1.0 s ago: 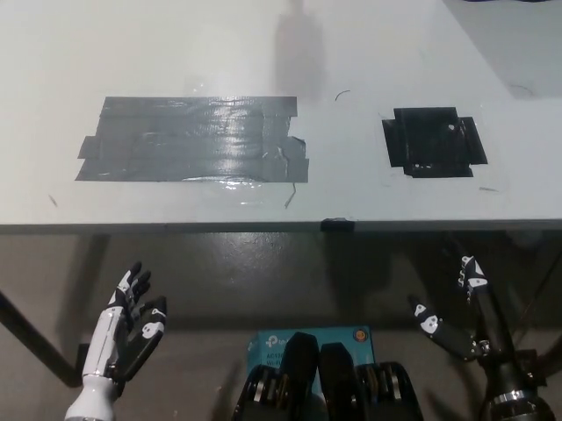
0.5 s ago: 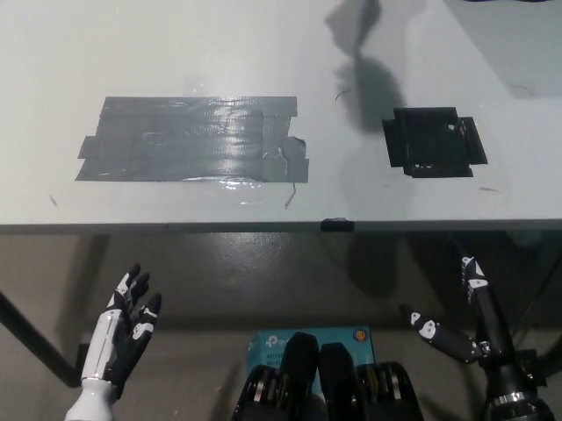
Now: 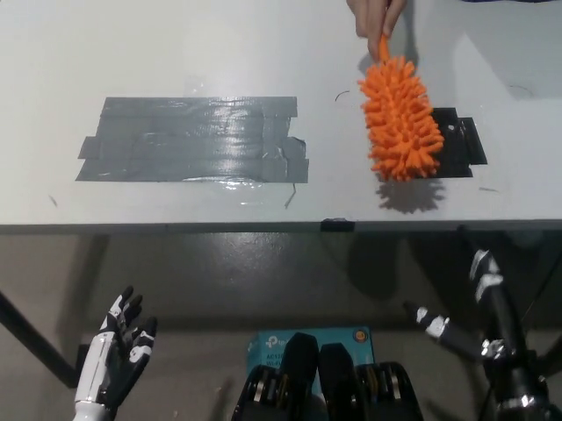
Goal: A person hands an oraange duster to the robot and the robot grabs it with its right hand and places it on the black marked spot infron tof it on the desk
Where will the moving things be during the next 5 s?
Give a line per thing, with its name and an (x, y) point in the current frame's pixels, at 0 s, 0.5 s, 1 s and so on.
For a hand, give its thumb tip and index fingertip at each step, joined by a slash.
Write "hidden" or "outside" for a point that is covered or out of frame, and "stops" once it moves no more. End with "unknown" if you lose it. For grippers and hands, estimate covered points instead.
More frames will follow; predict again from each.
orange duster: (400, 112) (407, 115) (419, 113) (427, 110) (430, 107) (433, 110) (434, 117) (441, 112) (480, 74) (495, 50) (452, 95)
left robot hand: (153, 318)/(131, 287) (154, 315)/(131, 283) (154, 299)/(131, 268) (148, 286)/(126, 254) (147, 279)/(126, 246) (149, 273)/(126, 240) (149, 270)/(126, 236) (150, 268)/(126, 234) (149, 266)/(125, 232) stops
right robot hand: (405, 303)/(461, 227) (425, 206)/(493, 111) (427, 109)/(491, 11) (399, 83)/(445, 14) (380, 116)/(417, 38) (385, 123)/(419, 53) (401, 127)/(428, 78) (413, 119)/(440, 80) (453, 72)/(453, 50) (467, 49)/(450, 47) (425, 102)/(441, 71)
human hand: (387, 36)/(377, 60) (392, 40)/(382, 64) (400, 37)/(390, 55) (404, 31)/(396, 46) (407, 26)/(401, 42) (411, 27)/(404, 45) (411, 34)/(403, 51) (416, 15)/(399, 50) outside outside outside

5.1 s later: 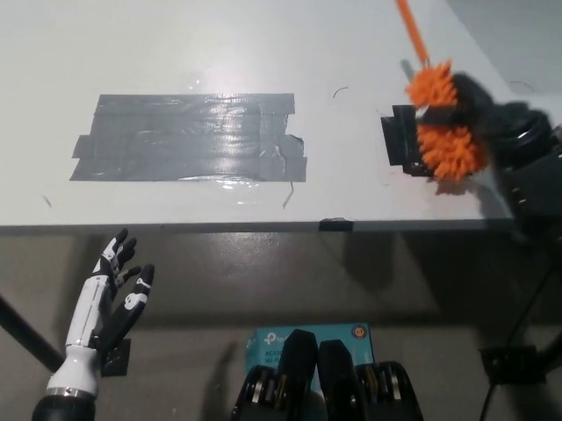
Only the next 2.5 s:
orange duster: (442, 106) (445, 124) (450, 137) stops
left robot hand: (150, 265)/(126, 229) (150, 264)/(125, 227) (149, 261)/(125, 225) (146, 258)/(127, 225) (141, 271)/(129, 244) (140, 290)/(130, 267)
right robot hand: (415, 115)/(439, 75) (421, 125)/(442, 77) (411, 97)/(439, 39) (406, 79)/(446, 2) (419, 169)/(463, 76) (432, 268)/(477, 182)

